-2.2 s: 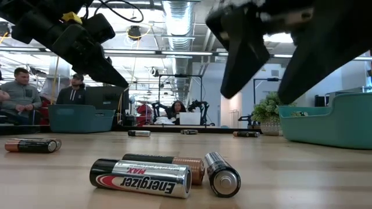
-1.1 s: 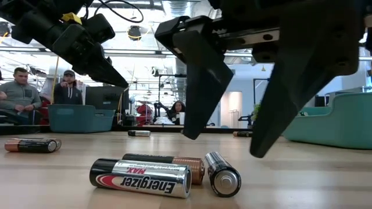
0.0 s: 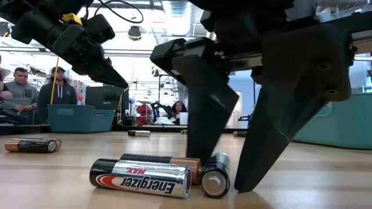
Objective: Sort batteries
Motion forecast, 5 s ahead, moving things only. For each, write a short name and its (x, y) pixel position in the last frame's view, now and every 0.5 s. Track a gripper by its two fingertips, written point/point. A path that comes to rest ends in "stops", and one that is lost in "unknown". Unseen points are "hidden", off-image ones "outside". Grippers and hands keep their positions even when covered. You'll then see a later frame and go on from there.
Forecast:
black and silver battery: (216, 175) (214, 174) (217, 127) (205, 74) (142, 52) (137, 50) (129, 41) (115, 55) (103, 63) (97, 64) (96, 66)
black and copper Duracell battery: (160, 169) (160, 166) (167, 161) (177, 155) (184, 151) (190, 147) (194, 145) (197, 143) (200, 141) (202, 140) (204, 139)
silver Energizer Max battery: (141, 178) (136, 176) (133, 176) stops
robot's left gripper: (126, 86)/(124, 83) (126, 86)/(124, 83) (127, 86)/(124, 83) (128, 84)/(125, 81) (136, 57)/(134, 53) (128, 41)/(126, 38) (113, 6)/outside (103, 1)/outside (94, 36)/(98, 35) (92, 49)/(99, 48) (90, 44)/(95, 42)
robot's right gripper: (243, 203)/(200, 182) (241, 198)/(227, 192) (258, 184)/(243, 179) (195, 64)/(188, 63) (141, 58)/(140, 57) (136, 58)/(136, 57) (129, 34)/(131, 34) (102, 53)/(104, 53) (103, 64)/(105, 65) (95, 63)/(97, 64) (93, 68)/(95, 67)

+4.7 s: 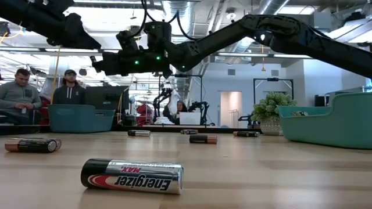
black and silver battery: (95, 64) (96, 67) (93, 57) (93, 56) (93, 54) (92, 52) (92, 51) (93, 59) (89, 72) hidden hidden
black and copper Duracell battery: (203, 139) (205, 138) (206, 138) (207, 137) (209, 136) stops
robot's left gripper: (95, 47)/(101, 47) (88, 46)/(94, 44) (88, 50)/(95, 49) (90, 51)/(95, 50) (92, 50)/(93, 50) (93, 44)/(95, 43) (90, 42)/(92, 42) (95, 52)/(97, 53) (90, 69)/(95, 70) (90, 70)/(97, 71) (94, 63)/(102, 63)
robot's right gripper: (93, 63)/(95, 63) (95, 68)/(97, 67) (92, 59)/(94, 58) (87, 53)/(90, 52) (88, 53)/(90, 52) (89, 51)/(93, 50) (95, 68)/(105, 68) (86, 77)/(98, 76) (78, 79)/(90, 78) (82, 87)/(93, 85) (107, 61)/(118, 63)

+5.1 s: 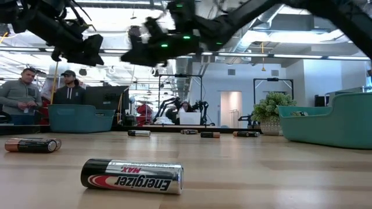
black and copper Duracell battery: (210, 135) (210, 135) (210, 135) (210, 135) (210, 135) (210, 135) (210, 135) (211, 135) (216, 133) (230, 104) (239, 89)
robot's left gripper: (97, 64)/(104, 64) (120, 77)/(123, 76) (141, 86)/(143, 85) (157, 91)/(157, 89) (198, 110)/(199, 110) (211, 131)/(213, 131) (206, 137)/(208, 137) (206, 137)/(206, 138) (211, 135)/(211, 135) (226, 105)/(225, 104) (229, 88)/(228, 87)
robot's right gripper: (121, 58)/(130, 61) (185, 54)/(191, 59) (209, 84)/(213, 86) (206, 99)/(210, 100) (228, 74)/(233, 76) (247, 58)/(251, 62) (248, 59)/(251, 62) (247, 57)/(251, 61) (246, 51)/(249, 55) (245, 47)/(249, 51) (245, 47)/(249, 51)

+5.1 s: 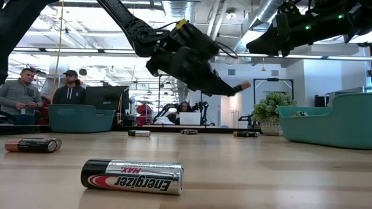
black and copper Duracell battery: (241, 88) (259, 84) (290, 97) (321, 110) hidden hidden hidden hidden hidden hidden hidden
robot's left gripper: (234, 92)/(233, 91) (253, 88)/(253, 87) (298, 83)/(300, 82) (318, 105)/(322, 103) (303, 93)/(312, 89) (302, 76)/(308, 72) (262, 50)/(265, 47) (201, 42)/(203, 38) (182, 43)/(183, 40) stops
robot's right gripper: (245, 46)/(249, 51) (260, 4)/(263, 12) outside outside/(281, 3) outside/(280, 3) outside outside/(284, 4) (283, 2)/(273, 15) outside/(361, 46) outside outside

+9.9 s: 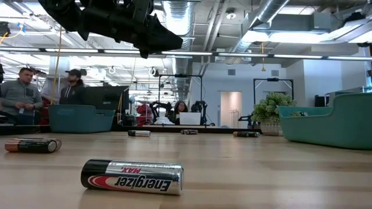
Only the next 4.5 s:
robot's left gripper: (181, 45)/(183, 41) (181, 45)/(183, 41) (181, 45)/(183, 41) (181, 45)/(183, 41) (181, 45)/(183, 41) (181, 47)/(182, 43) (181, 48)/(182, 44) (181, 48)/(181, 44) (172, 30)/(172, 25) (152, 8)/(149, 2)
robot's right gripper: outside outside outside outside (329, 68)/(328, 67) (341, 67)/(337, 66) outside outside outside/(362, 100) (243, 107)/(221, 105)

